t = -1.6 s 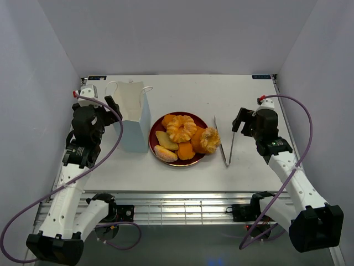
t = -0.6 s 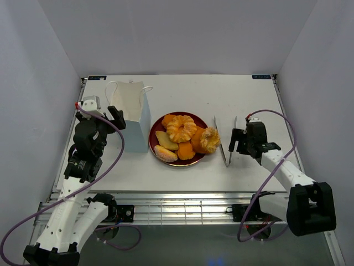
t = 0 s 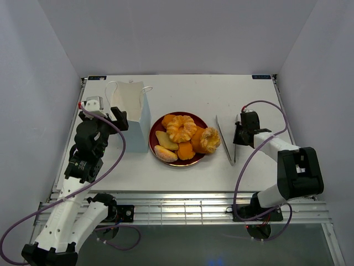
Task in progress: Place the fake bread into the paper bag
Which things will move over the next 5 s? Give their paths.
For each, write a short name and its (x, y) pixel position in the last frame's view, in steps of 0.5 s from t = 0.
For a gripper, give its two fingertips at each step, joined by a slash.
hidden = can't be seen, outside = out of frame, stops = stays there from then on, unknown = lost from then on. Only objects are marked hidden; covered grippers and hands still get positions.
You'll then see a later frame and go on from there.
metal tongs: (230, 141) (233, 137) (236, 134) (238, 131) (238, 131) (238, 131) (238, 131) (238, 131) (238, 130) (240, 128) (239, 125)
robot's right gripper: (235, 141)/(238, 141) (242, 135)/(242, 135) (244, 127)/(247, 128) (237, 123)/(252, 126) (230, 139)/(245, 141) (230, 137)/(246, 138) (230, 134)/(245, 135) (231, 134)/(244, 135) (233, 135)/(243, 136) (235, 132)/(246, 132) (235, 129)/(246, 129)

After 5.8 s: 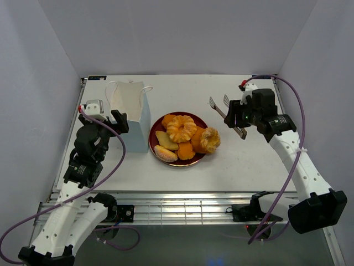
metal tongs: (230, 117) (214, 119) (206, 122) (206, 126) (205, 129) (204, 129) (203, 123) (207, 106) (210, 88) (208, 77) (189, 71)
ring-shaped bread: (181, 129) (181, 129) (181, 129) (181, 129) (181, 129) (181, 129) (180, 125) (180, 106) (180, 84) (175, 72) (155, 67)
robot's left gripper: (104, 115)/(125, 113) (98, 116)/(119, 113) (97, 116)/(118, 112) (97, 116)/(118, 112) (97, 116)/(118, 112) (97, 116)/(118, 112) (95, 116)/(116, 112) (83, 116)/(104, 109) (95, 91)/(117, 87) (97, 93)/(119, 91) (112, 94)/(115, 94)
robot's right gripper: (225, 121)/(235, 119) (206, 125)/(214, 123) (202, 127)/(210, 125) (202, 130)/(211, 128) (202, 134)/(210, 132) (203, 134)/(208, 133) (202, 127)/(207, 126) (204, 117)/(209, 116) (210, 93)/(215, 91) (208, 82)/(213, 80) (189, 76)/(193, 74)

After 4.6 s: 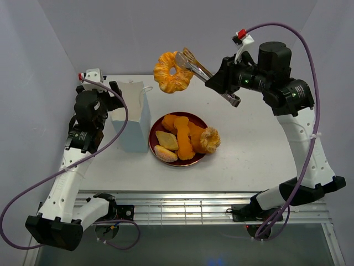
metal tongs: (207, 77) (185, 70) (163, 73) (160, 85) (162, 88) (161, 86) (158, 87) (157, 85) (163, 79) (193, 95) (198, 134)
ring-shaped bread: (173, 72) (151, 66) (131, 70) (132, 84) (135, 87) (132, 86) (130, 89) (133, 119) (133, 122) stops
robot's left gripper: (99, 92)/(119, 90) (113, 95)/(113, 95) (112, 97)/(112, 97) (110, 98)/(110, 98) (107, 98)/(107, 98) stops
robot's right gripper: (206, 83)/(210, 80) (184, 75)/(189, 74) (163, 78)/(167, 77) (159, 89)/(163, 89) (163, 93)/(167, 92) (160, 90)/(164, 89) (157, 93)/(163, 91) (156, 91)/(162, 89) (159, 84)/(165, 82) (193, 100)/(200, 97) (197, 138)/(203, 135)

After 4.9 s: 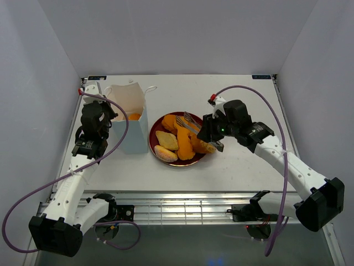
metal tongs: (199, 132) (191, 146) (186, 155) (185, 155) (185, 156) (184, 156) (181, 151) (180, 140) (172, 116) (153, 96) (151, 93)
sugared oval bun: (165, 154) (165, 154) (165, 154) (165, 154) (165, 154) (165, 154) (162, 148) (153, 134) (141, 105) (128, 83) (126, 96)
robot's right gripper: (197, 136)/(204, 133) (191, 151)/(197, 146) (186, 162)/(191, 154) (186, 161)/(191, 153) (186, 163)/(190, 156) (185, 161)/(188, 156) (184, 156)/(186, 151) (182, 146)/(185, 141) (175, 123)/(178, 117) (154, 100)/(158, 95) (149, 104)/(155, 98)

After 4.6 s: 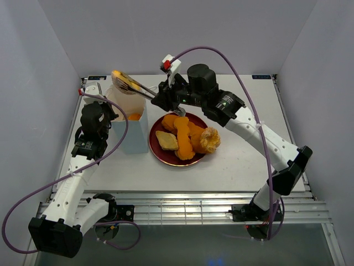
metal tongs: (150, 94) (152, 93) (153, 92) (171, 106) (193, 127) (195, 139) (194, 149) (195, 154) (196, 157) (197, 157) (196, 154)
sugared oval bun: (126, 83) (126, 101) (125, 120) stops
robot's right gripper: (152, 100)/(155, 96) (149, 104)/(156, 97) (152, 101)/(158, 94) (175, 101)/(183, 94) (194, 132)/(202, 127) (192, 142)/(199, 137) (193, 155)/(198, 150) (195, 161)/(200, 156) (196, 163)/(202, 157) (198, 162)/(200, 159) (196, 159)/(198, 157)

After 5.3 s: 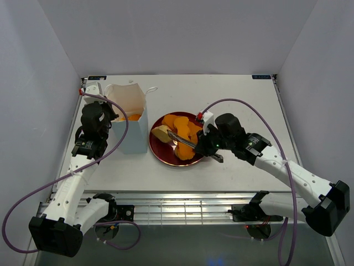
metal tongs: (195, 146) (197, 123) (199, 100) (186, 92) (169, 102) (167, 106) (172, 101) (192, 114) (205, 125) stops
yellow bread slice: (163, 134) (163, 104) (163, 75) (147, 70) (129, 91) (129, 106) (126, 116) stops
robot's right gripper: (195, 149)/(196, 147) (203, 137)/(206, 135) (210, 105)/(213, 103) (183, 94)/(186, 92) (167, 107)/(169, 105) (166, 111)/(170, 107) (172, 106)/(176, 102) (194, 117)/(198, 113) (204, 132)/(209, 130) (205, 126)/(211, 125) (205, 125)/(211, 125)

